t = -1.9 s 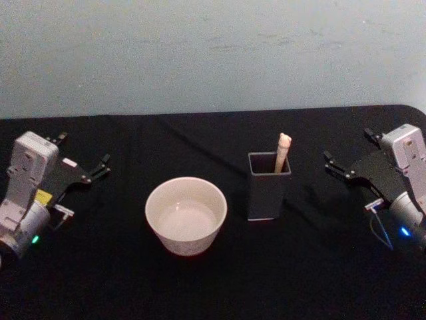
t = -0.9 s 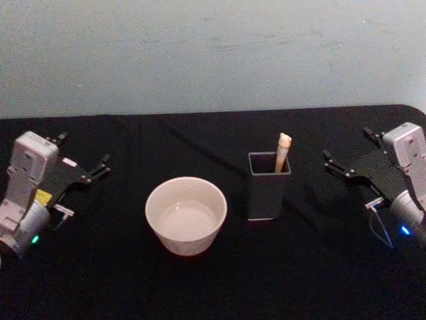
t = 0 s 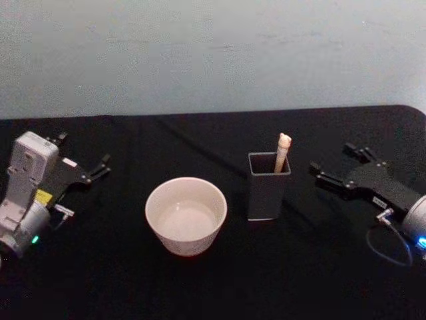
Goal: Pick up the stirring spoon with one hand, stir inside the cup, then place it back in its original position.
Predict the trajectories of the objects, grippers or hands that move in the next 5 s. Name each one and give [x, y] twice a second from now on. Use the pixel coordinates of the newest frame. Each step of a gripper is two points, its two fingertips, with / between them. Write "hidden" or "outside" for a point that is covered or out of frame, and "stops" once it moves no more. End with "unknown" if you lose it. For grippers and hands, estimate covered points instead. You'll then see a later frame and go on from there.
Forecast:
metal spoon with beige handle: [276, 174] [276, 174] [276, 174] [276, 174] [276, 174] [276, 174] [277, 174] [277, 173] [278, 173] [278, 172] [282, 154]
robot's right gripper: [316, 167]/[350, 148] [282, 165]/[313, 145] [272, 153]/[303, 135] [267, 147]/[297, 130] [266, 148]/[296, 130] [267, 148]/[297, 131] [268, 147]/[295, 131] [275, 143]/[288, 135] [279, 141]/[286, 137] [279, 141]/[285, 137] [283, 124]/[290, 120]

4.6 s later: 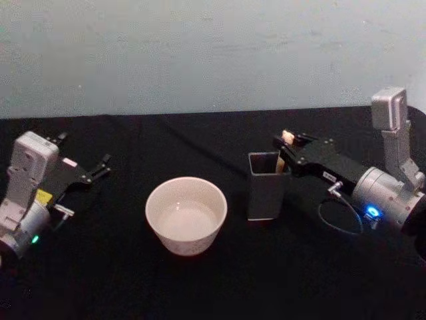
metal spoon with beige handle: [278, 171] [283, 150] [265, 141] [248, 133] [229, 142] [211, 175] [196, 193] [186, 189] [199, 181] [202, 198] [192, 205]
robot's right gripper: [278, 140]/[285, 136] [286, 118]/[293, 114] [303, 70]/[310, 66] [275, 69]/[282, 66] [231, 103]/[237, 98] [207, 142]/[213, 135] [185, 171]/[190, 162] [173, 166]/[179, 159] [187, 149]/[192, 142] [195, 172]/[200, 163] [179, 185]/[183, 176]

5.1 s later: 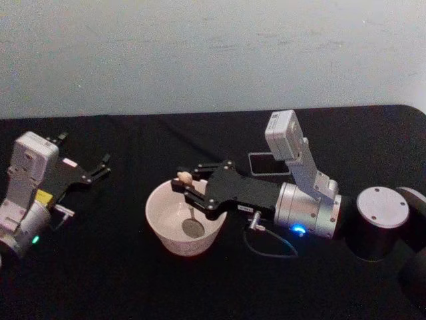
metal spoon with beige handle: [190, 206] [193, 192] [197, 178] [187, 194] [177, 205] [178, 187] [202, 187] [190, 206] [178, 207] [181, 190] [198, 187]
robot's right gripper: [176, 182]/[180, 173] [167, 170]/[172, 162] [183, 152]/[188, 145] [186, 175]/[191, 166] [164, 180]/[169, 172] [164, 161]/[169, 154] [188, 159]/[194, 152] [186, 181]/[191, 173] [165, 184]/[170, 176] [169, 161]/[175, 154] [191, 158]/[196, 151]

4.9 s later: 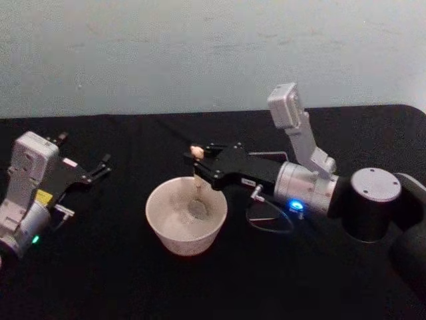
metal spoon with beige handle: [198, 183] [198, 201] [198, 195] [208, 173] [233, 134] [264, 122] [284, 123] [283, 143] [279, 158] [276, 173] [277, 174]
robot's right gripper: [189, 156]/[194, 150] [190, 172]/[195, 165] [189, 164]/[195, 158] [203, 142]/[209, 137] [240, 91]/[246, 87] [284, 68]/[291, 66] [297, 85]/[303, 83] [293, 107]/[299, 105] [286, 129]/[292, 126] [282, 141]/[288, 138] [282, 142]/[288, 140]

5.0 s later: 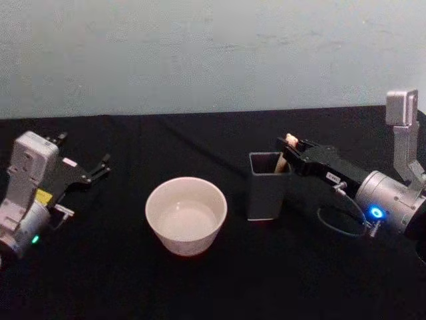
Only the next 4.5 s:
robot's right gripper: [282, 142]/[288, 140] [280, 142]/[289, 139] [273, 144]/[294, 136] [270, 139]/[299, 128] [308, 92]/[350, 80] [317, 139]/[357, 132] [318, 143]/[358, 137] stops

